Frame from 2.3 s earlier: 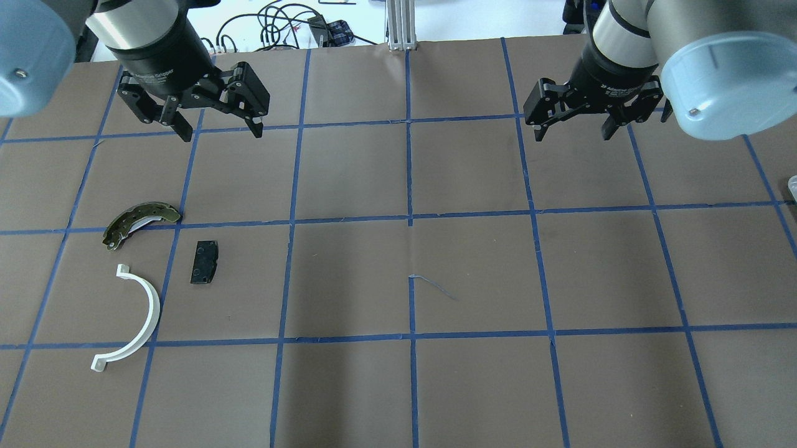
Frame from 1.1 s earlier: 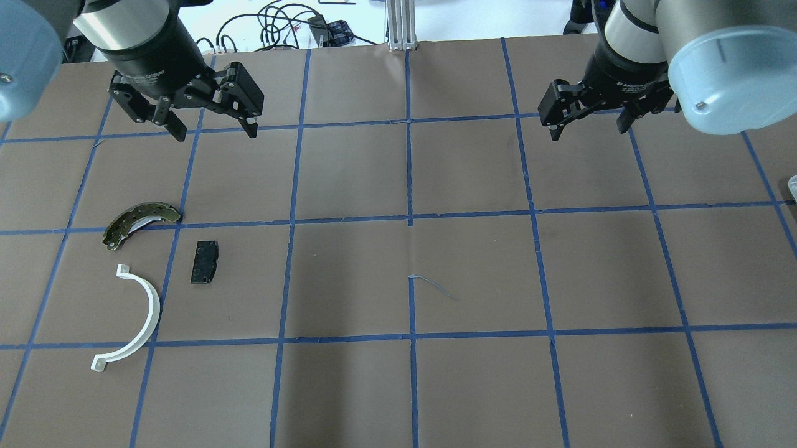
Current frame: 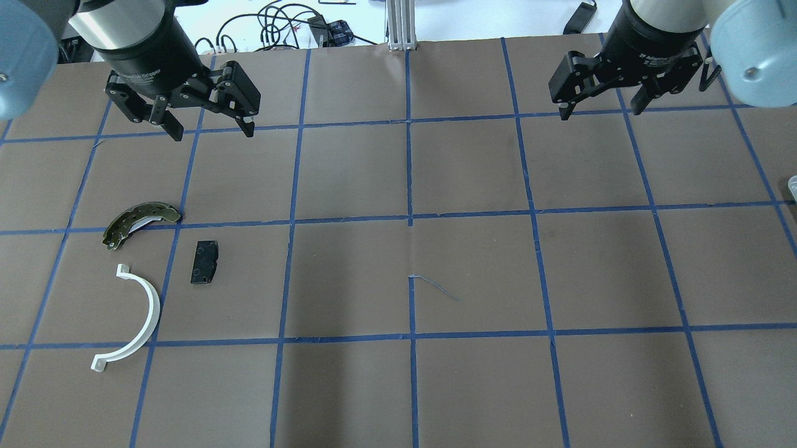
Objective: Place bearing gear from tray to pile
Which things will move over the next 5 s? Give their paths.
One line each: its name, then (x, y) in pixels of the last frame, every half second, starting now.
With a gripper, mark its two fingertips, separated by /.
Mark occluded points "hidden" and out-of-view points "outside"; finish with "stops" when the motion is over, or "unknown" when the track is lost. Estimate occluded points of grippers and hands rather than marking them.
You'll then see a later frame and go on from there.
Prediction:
robot's right gripper: (566, 114)/(632, 109) (568, 113)/(636, 111) (598, 119)/(667, 115) (698, 123)/(764, 115) outside outside outside outside outside outside outside

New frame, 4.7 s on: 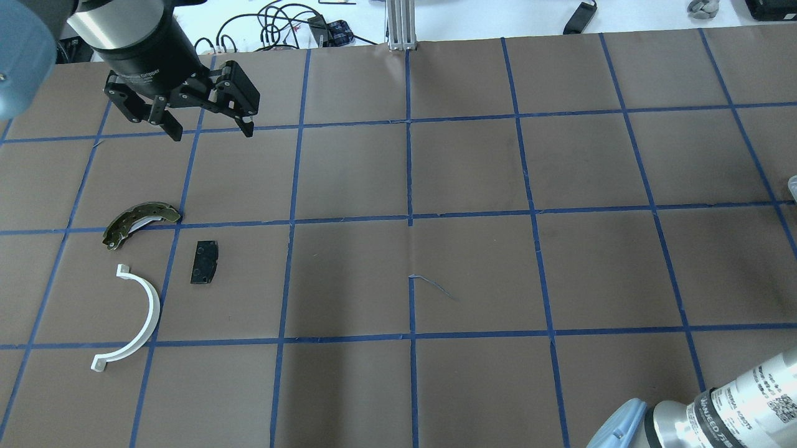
small black bearing gear: hidden hidden hidden hidden hidden (487, 171) (417, 205) (390, 236) stops
robot's left gripper: (184, 136)/(249, 132) (184, 136)/(249, 132) (184, 136)/(249, 132) (184, 136)/(249, 132) (184, 136)/(249, 132) (184, 135)/(249, 131) (184, 136)/(249, 132) (185, 136)/(249, 132) (185, 137)/(250, 132) (215, 161)/(274, 156) (278, 196)/(327, 193)
robot's right gripper: outside outside outside outside (694, 129)/(708, 127) (518, 157)/(530, 157) (414, 204)/(425, 205) (381, 241)/(394, 244) (412, 199)/(455, 201) (502, 162)/(551, 158) (627, 158)/(678, 147)

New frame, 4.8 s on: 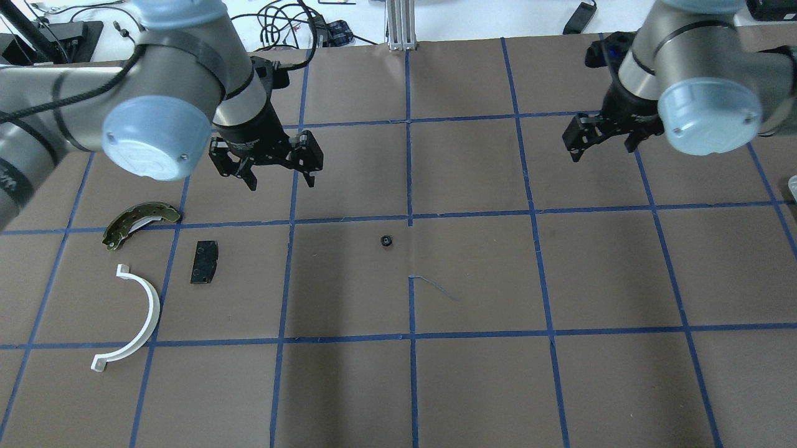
small black bearing gear: (386, 240) (386, 240) (386, 240) (386, 240) (386, 240) (386, 240) (387, 236) (381, 230) (313, 215) (223, 226) (180, 249)
robot's left gripper: (257, 185)/(310, 181) (310, 211)/(357, 208) (349, 224)/(392, 222) (361, 231)/(404, 230) (363, 241)/(406, 240) (370, 243)/(411, 241) (382, 242)/(399, 242) (380, 229)/(391, 229) (313, 214)/(325, 214) (206, 223)/(217, 224) (178, 248)/(189, 249)
robot's right gripper: (575, 157)/(626, 148) (731, 173)/(782, 158) outside outside outside outside outside outside outside outside (695, 160)/(708, 158)

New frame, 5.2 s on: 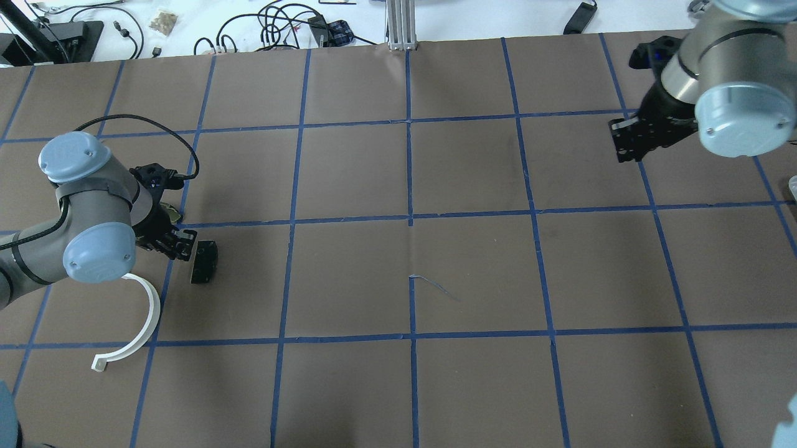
small black bearing gear: (629, 157) (478, 193) (416, 226) (403, 241) (402, 245) (402, 245) (402, 245) (402, 245) (402, 245) (384, 232) (296, 219)
robot's left gripper: (177, 255)/(188, 256) (176, 270)/(187, 271) (163, 266)/(194, 268) (162, 234)/(204, 238) (205, 210)/(249, 213) (285, 213)/(329, 212) (363, 229)/(407, 227) (381, 240)/(423, 238) (395, 243)/(412, 242) (381, 230)/(393, 229) (292, 215)/(303, 215)
robot's right gripper: (623, 158)/(636, 157) (476, 190)/(489, 192) (410, 226)/(421, 229) (399, 242)/(412, 245) (407, 216)/(445, 223) (513, 162)/(564, 161) (545, 137)/(607, 131) (554, 147)/(620, 140) (553, 157)/(619, 150) stops

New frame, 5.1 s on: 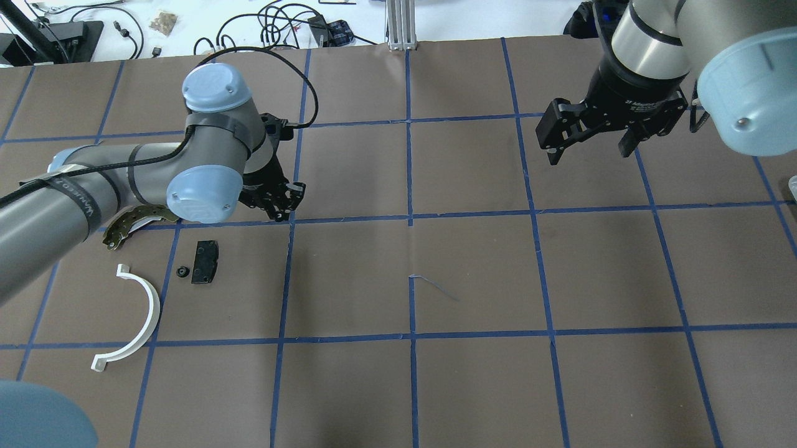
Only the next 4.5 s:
small black bearing gear: (279, 217) (202, 222) (191, 230) (188, 237) stops
robot's left gripper: (276, 215)/(287, 216) (197, 220)/(207, 222) (175, 228)/(185, 229) (177, 232)/(187, 233) (160, 223)/(195, 228) (157, 197)/(200, 200) (118, 191)/(174, 190) (145, 193)/(213, 195) (199, 161)/(265, 159) (195, 136)/(261, 135)

